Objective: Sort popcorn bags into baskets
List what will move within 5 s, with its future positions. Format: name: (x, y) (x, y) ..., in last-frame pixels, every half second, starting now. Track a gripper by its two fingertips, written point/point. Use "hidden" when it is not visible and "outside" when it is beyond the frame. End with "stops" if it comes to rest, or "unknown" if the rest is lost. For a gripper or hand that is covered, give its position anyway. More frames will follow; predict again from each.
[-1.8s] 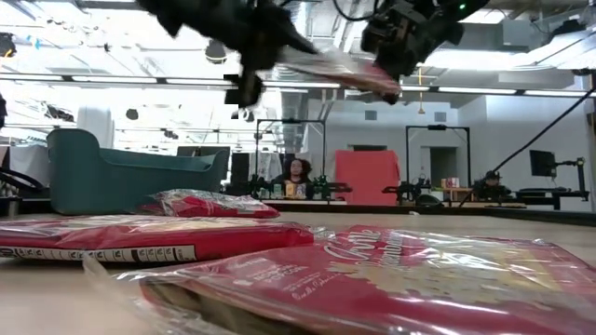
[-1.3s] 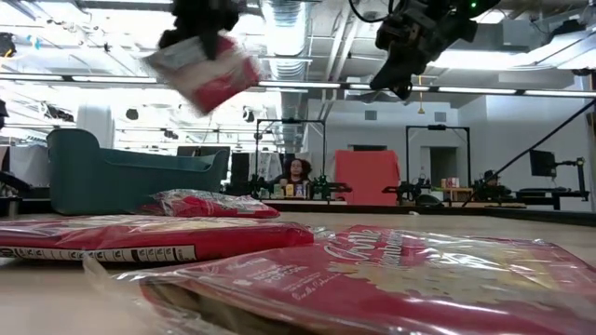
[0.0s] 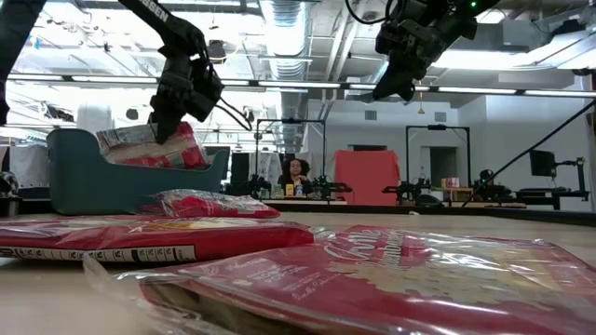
red popcorn bag: (216, 205) (216, 205) (216, 205) (216, 205) (216, 205) (216, 205) (216, 205) (224, 208) (236, 213) (240, 213) (251, 214)
red popcorn bag: (207, 207) (207, 207) (207, 207) (207, 207) (207, 207) (207, 207) (207, 207) (211, 210) (222, 212) (225, 213) (236, 215)
robot's left gripper: (153, 142)/(153, 141) (154, 146)/(155, 142) (184, 116)/(189, 108) (208, 55)/(213, 44) (196, 42)/(201, 36) (192, 145)/(193, 145) (201, 195)/(201, 195) (213, 225)/(213, 225) (244, 167)/(244, 167) (217, 209)/(217, 209) (251, 221)/(251, 221)
robot's right gripper: (373, 95)/(373, 98) (369, 92)/(369, 95) (350, 104)/(350, 107) (265, 158)/(265, 158) (258, 142)/(259, 143) (324, 115)/(324, 115) (349, 83)/(349, 84) (348, 82)/(348, 82) (351, 83)/(351, 83) (354, 84)/(354, 85) (355, 83)/(356, 85)

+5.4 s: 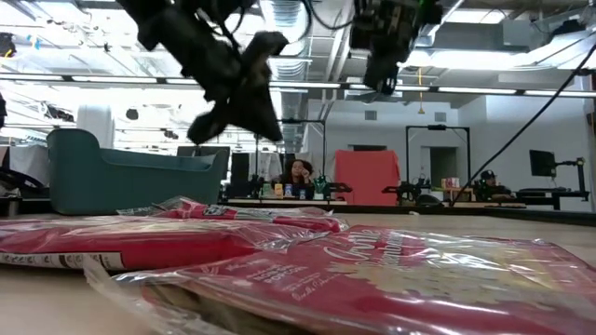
red popcorn bag: (257, 215) (257, 215) (257, 215) (257, 215) (251, 208) (251, 195) (217, 146) (174, 124) (150, 142) (147, 152) (147, 161)
robot's left gripper: (282, 143)/(282, 143) (194, 171)/(207, 165) (174, 205)/(208, 193) (182, 222)/(215, 202) (201, 244)/(234, 219) (233, 212)/(238, 207) (250, 101)/(251, 100) (151, 111)/(151, 110) (136, 136)/(141, 134) (126, 135)/(150, 122) (133, 122)/(157, 107)
robot's right gripper: (366, 82)/(366, 84) (362, 142)/(362, 143) (348, 154)/(348, 155) (338, 182)/(338, 182) (308, 211)/(309, 212) (310, 180)/(311, 181) (330, 99)/(331, 101) (335, 114)/(336, 116) stops

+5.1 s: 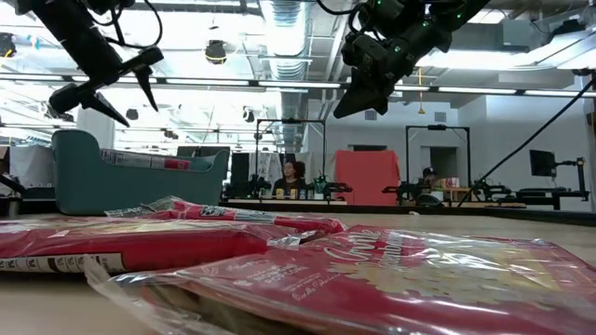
red popcorn bag: (239, 218) (239, 218) (239, 218) (239, 218) (251, 217) (253, 213) (263, 187) (228, 132) (184, 120) (155, 144) (155, 153)
red popcorn bag: (382, 282) (382, 282) (382, 282) (382, 282) (386, 282) (397, 283) (402, 283) stops
robot's left gripper: (132, 125)/(157, 110) (172, 137)/(185, 128) (186, 110)/(194, 92) (152, 203)/(199, 157) (141, 252)/(193, 210) (181, 269)/(215, 240) (223, 228)/(225, 226) (213, 97)/(214, 96) (158, 119)/(159, 118) (143, 141)/(147, 139) (133, 142)/(154, 129)
robot's right gripper: (335, 115)/(336, 116) (337, 116)/(338, 118) (357, 135)/(356, 138) (381, 161)/(380, 164) (371, 149)/(371, 153) (372, 217)/(372, 218) (344, 218)/(345, 219) (349, 94)/(349, 96) (357, 102)/(358, 105) stops

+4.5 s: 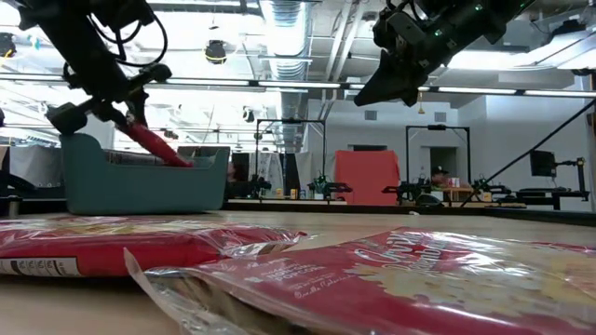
red popcorn bag: (155, 144) (155, 153) (155, 162) stops
red popcorn bag: (116, 247) (116, 247) (116, 247) (116, 247) (116, 247) (134, 246) (193, 246) (210, 240) (261, 188) (241, 138) (200, 91)
red popcorn bag: (402, 283) (402, 283) (402, 283) (402, 283) (402, 283) (408, 283) (461, 283) (482, 283) stops
robot's left gripper: (143, 141)/(147, 139) (133, 142)/(154, 129) (171, 112)/(185, 95) (130, 114)/(137, 101) (8, 228)/(66, 183) (6, 270)/(87, 203) (58, 296)/(115, 246) (121, 251)/(121, 251) (219, 136)/(219, 136) (242, 58)/(242, 58) (211, 48)/(211, 48)
robot's right gripper: (356, 102)/(356, 104) (357, 104)/(357, 106) (361, 106)/(361, 108) (372, 99)/(371, 100) (389, 120)/(388, 124) (393, 167)/(392, 171) (369, 189)/(367, 192) (371, 152)/(369, 155) (373, 63)/(372, 67) (373, 74)/(373, 77) (368, 86)/(368, 87)

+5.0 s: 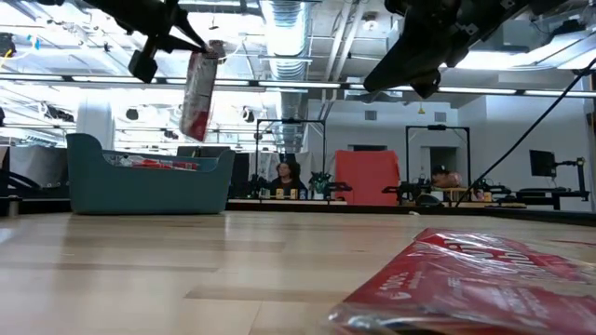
red popcorn bag: (200, 91) (213, 121) (195, 139) (172, 149) (163, 156) (161, 160) stops
robot's left gripper: (211, 48)/(211, 48) (194, 86)/(194, 86) (164, 124)/(164, 124) (139, 135)/(139, 135) (132, 134)/(132, 134) (122, 136)/(129, 132) (125, 124)/(134, 119) (127, 111)/(135, 106) (127, 111)/(135, 106) (128, 112)/(137, 107) (161, 91)/(167, 82)
robot's right gripper: (368, 86)/(368, 87) (368, 94)/(368, 96) (371, 99)/(371, 101) (367, 103)/(367, 105) (341, 88)/(342, 91) (312, 106)/(312, 109) (236, 102)/(236, 102) (210, 146)/(210, 146) (212, 177)/(212, 177) (215, 154)/(215, 154) (317, 57)/(317, 59)

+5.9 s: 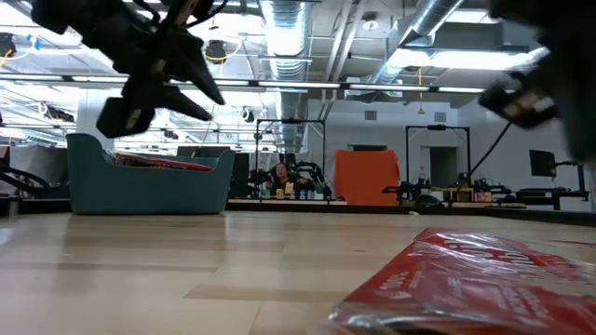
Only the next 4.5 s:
red popcorn bag: (484, 283) (461, 267) (438, 251) (432, 247) (417, 244) (360, 232) (354, 230) (351, 230) (331, 227) (311, 225)
robot's left gripper: (213, 116)/(221, 102) (227, 144)/(237, 129) (234, 136)/(243, 120) (239, 139)/(248, 124) (227, 163)/(245, 138) (217, 182)/(242, 152) (217, 198)/(242, 176) (234, 225)/(260, 200) (240, 233)/(266, 207) (236, 236)/(263, 208)
robot's right gripper: (581, 151)/(572, 154) outside (396, 220)/(393, 221) (367, 152)/(366, 153) (419, 240)/(417, 240) (356, 228)/(355, 228) (348, 224)/(347, 223) (360, 173)/(359, 173) (353, 232)/(353, 231) (319, 213)/(319, 213)

